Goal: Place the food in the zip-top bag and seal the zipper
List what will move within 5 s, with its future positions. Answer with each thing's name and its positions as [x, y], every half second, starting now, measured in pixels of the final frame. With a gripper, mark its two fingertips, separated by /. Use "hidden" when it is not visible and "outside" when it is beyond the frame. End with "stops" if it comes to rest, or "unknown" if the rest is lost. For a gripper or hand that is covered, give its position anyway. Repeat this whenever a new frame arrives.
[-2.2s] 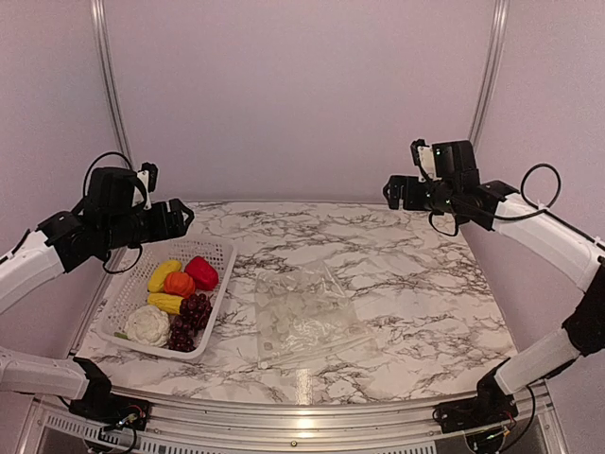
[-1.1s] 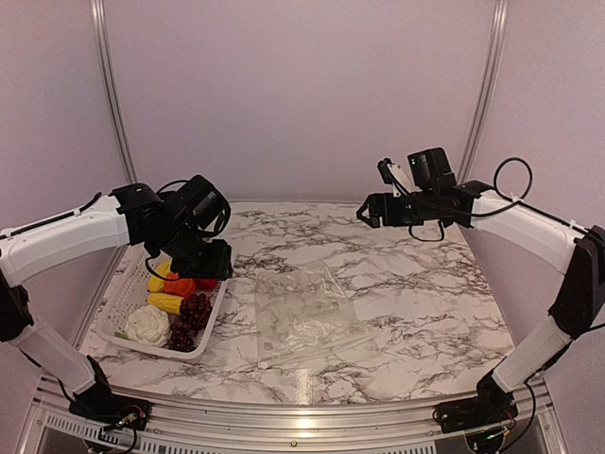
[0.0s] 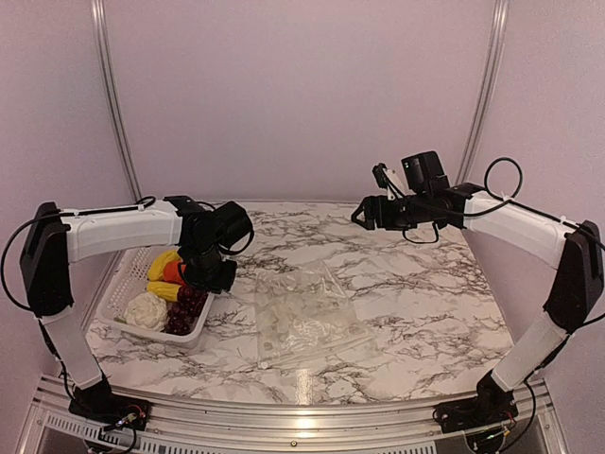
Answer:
white plastic basket: [168, 285] [194, 263] [201, 259] stops
clear zip-top bag: [306, 318] [306, 318] [306, 318] [306, 318] [306, 318] [306, 317] [312, 301] [321, 263] [346, 219] [371, 213] [341, 259]
small orange pumpkin: [177, 273] [204, 250] [213, 246] stops
red bell pepper: [199, 264] [227, 242] [235, 239] stops
white cauliflower: [145, 313] [169, 282] [177, 276] stops
yellow corn cob: [163, 265] [192, 241] [200, 236] stops
yellow corn cob: [165, 291] [190, 264] [199, 258] stops
bunch of dark red grapes: [186, 310] [207, 282] [215, 276] stops
robot's left gripper: [214, 290]/[218, 291] [242, 263]/[246, 265] [228, 234]/[265, 242] [202, 213]/[242, 214] [196, 221]/[233, 213] [202, 212]/[235, 202] [201, 211]/[233, 201] [209, 202]/[237, 190] [254, 209]/[280, 196] [261, 206]/[286, 193] [278, 235]/[299, 227]
robot's right gripper: [352, 218]/[375, 219] [351, 222]/[373, 223] [326, 267]/[342, 256] [309, 344]/[312, 328] [320, 354]/[321, 338] [324, 350]/[325, 336] [331, 324]/[331, 324] [343, 245]/[343, 245] [366, 198]/[366, 198] [375, 215]/[375, 215] [325, 248]/[325, 248]

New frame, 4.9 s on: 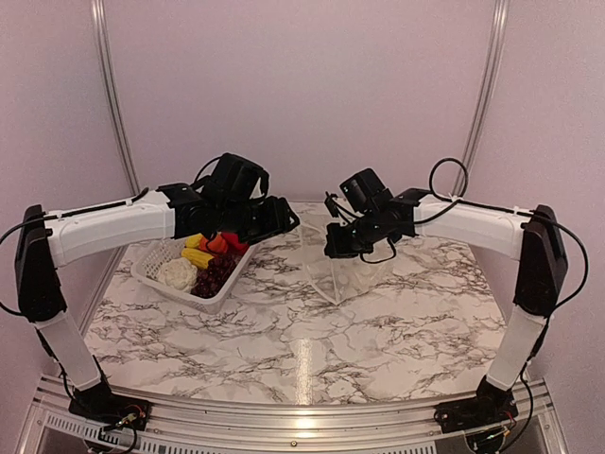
clear zip-top bag: [341, 260] [335, 252] [327, 241] [330, 238] [330, 232] [332, 228] [342, 216] [357, 207] [365, 207] [357, 211] [354, 213]
robot's left gripper: [276, 230]/[298, 222] [285, 246]/[308, 239] [293, 233]/[295, 232] [305, 228]/[305, 228] [308, 220]/[308, 220] [309, 220]/[309, 220] [308, 222]/[312, 220] [266, 198]/[290, 193] [196, 221]/[223, 215] [195, 229]/[226, 229] [200, 236]/[230, 241]
robot's right gripper: [327, 251]/[327, 251] [321, 242]/[321, 242] [327, 235]/[327, 235] [330, 225]/[339, 226] [312, 218]/[325, 216] [332, 222]/[335, 221] [364, 201]/[364, 201] [372, 199]/[372, 199] [378, 197]/[378, 197] [372, 201]/[372, 201] [367, 203]/[367, 203]

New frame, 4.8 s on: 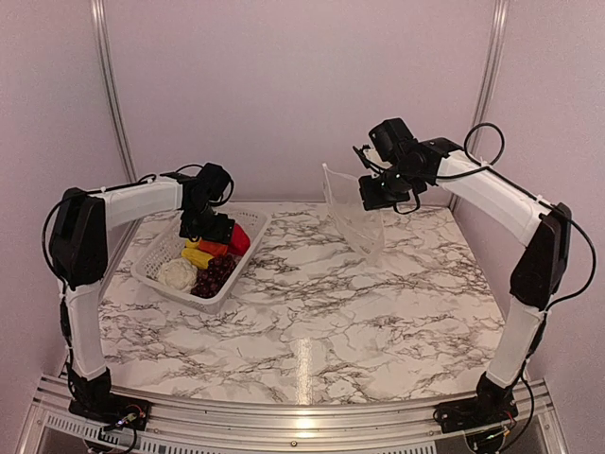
clear zip-top bag: [355, 212] [351, 214] [350, 215] [349, 216] [345, 218] [331, 225] [331, 227] [331, 229] [328, 231] [345, 207] [363, 220]
small orange pumpkin: [213, 246] [213, 246] [212, 246] [213, 240] [235, 200] [285, 194] [297, 204] [309, 214] [342, 258] [346, 252] [381, 258]
robot's left gripper: [196, 235]/[226, 240] [203, 233]/[231, 239] [199, 239]/[226, 243] [196, 241]/[221, 244] [222, 194]/[247, 189] [268, 190]/[290, 183] [294, 207]/[314, 200] [295, 214]/[317, 208] [290, 204]/[324, 195] [239, 172]/[272, 159] [195, 207]/[234, 205]
robot's right gripper: [369, 202]/[369, 202] [365, 202]/[365, 202] [364, 203]/[364, 203] [363, 207]/[363, 207] [360, 207]/[360, 207] [341, 211]/[341, 211] [327, 218]/[327, 218] [323, 205]/[323, 205] [334, 201]/[334, 201] [364, 189]/[364, 189] [373, 193]/[373, 193]

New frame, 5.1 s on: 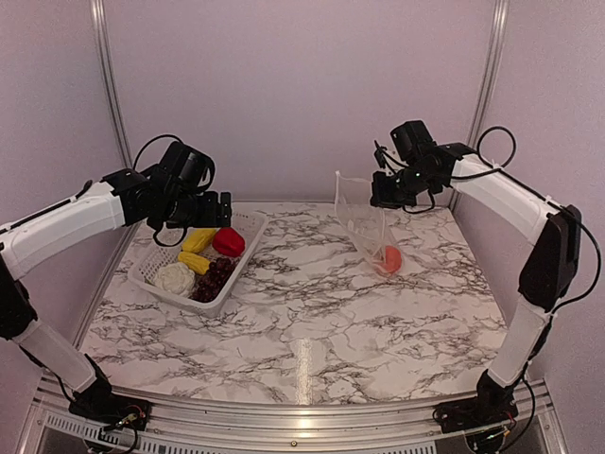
clear zip-top bag: [366, 222] [359, 229] [354, 231] [352, 232] [352, 234] [351, 235] [350, 236] [349, 237] [343, 241] [336, 247] [330, 252]
small orange pumpkin: [387, 259] [383, 258] [380, 259] [379, 259] [378, 260] [378, 260] [378, 260] [378, 260] [371, 266] [359, 275] [348, 284]
red bell pepper: [228, 241] [228, 241] [228, 241] [228, 241] [228, 241] [228, 234] [228, 223] [245, 204] [282, 197] [301, 208] [320, 222]
robot's left gripper: [192, 214]/[231, 213] [165, 238]/[204, 240] [157, 252]/[193, 259] [199, 235]/[230, 230] [210, 242]/[237, 227] [217, 248]/[237, 231] [220, 244]/[236, 231] [227, 206]/[244, 192] [305, 196]/[318, 183] [311, 223]/[327, 210] [314, 226]/[330, 212]
robot's right gripper: [371, 202]/[371, 202] [359, 209]/[359, 209] [355, 211]/[355, 211] [353, 211]/[353, 211] [354, 214]/[354, 214] [356, 217]/[356, 217] [357, 218]/[357, 218] [356, 218]/[356, 218] [343, 219]/[343, 219] [338, 213]/[338, 213] [330, 212]/[330, 212]

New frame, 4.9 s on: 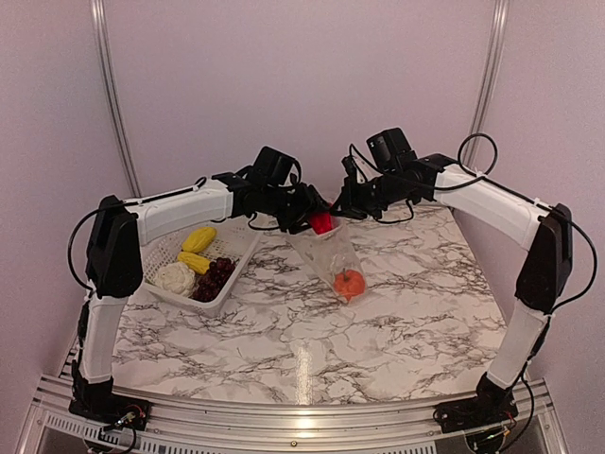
clear zip-top bag: [330, 252] [329, 252] [329, 232] [336, 217] [337, 218] [336, 222] [338, 227] stops
small orange pumpkin: [349, 284] [345, 283] [347, 273] [357, 258] [353, 260] [353, 264] stops
red bell pepper: [319, 218] [330, 253] [336, 247] [340, 235] [338, 235] [337, 239] stops
white cauliflower: [174, 280] [174, 280] [174, 280] [174, 280] [174, 280] [174, 280] [174, 280] [174, 280] [179, 264] [205, 233] [226, 219]
yellow corn cob: [195, 263] [195, 263] [195, 263] [195, 263] [195, 263] hidden hidden [199, 260] [207, 254] stops
robot's left gripper: [314, 225]/[330, 210] [311, 233]/[336, 208] [318, 193]/[339, 164] [253, 146]/[287, 130] [169, 237]/[207, 247] [161, 262]/[195, 276] [161, 268]/[195, 284] [164, 269]/[195, 285] [174, 255]/[198, 263] [206, 225]/[232, 222] [218, 223]/[234, 205]
robot's right gripper: [330, 212]/[330, 212] [331, 210]/[331, 210] [343, 203]/[343, 203] [357, 180]/[357, 180] [353, 189]/[353, 189] [350, 191]/[350, 191] [351, 198]/[351, 198] stops

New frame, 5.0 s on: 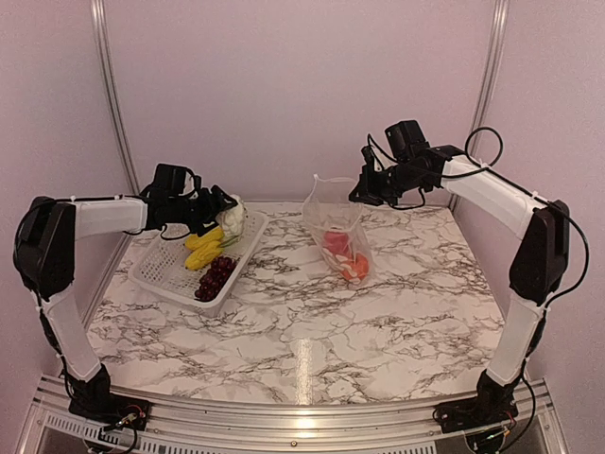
clear zip-top bag: [337, 227] [337, 227] [336, 228] [335, 227] [335, 227] [337, 227] [338, 228] [340, 230] [338, 233] [328, 235] [320, 238]
white cauliflower: [228, 219] [230, 236] [219, 239] [218, 239] [218, 239] [218, 239] [219, 239] [219, 239] [218, 233] [215, 213] [235, 201]
robot's left gripper: [220, 221]/[236, 203] [215, 221]/[238, 201] [207, 193]/[239, 182] [196, 236]/[220, 220] [191, 241]/[212, 224] [195, 243]/[214, 228] [199, 241]/[216, 228] [201, 242]/[217, 230] [198, 237]/[209, 229] [188, 208]/[198, 199] [208, 203]/[217, 197]
robot's right gripper: [351, 198]/[351, 198] [351, 198]/[351, 198] [350, 197]/[350, 197] [349, 195]/[349, 195] [349, 195]/[349, 195] [350, 196]/[350, 196] [351, 198]/[351, 198] [353, 200]/[353, 200] [353, 202]/[353, 202] [328, 210]/[328, 210] [317, 215]/[317, 215]

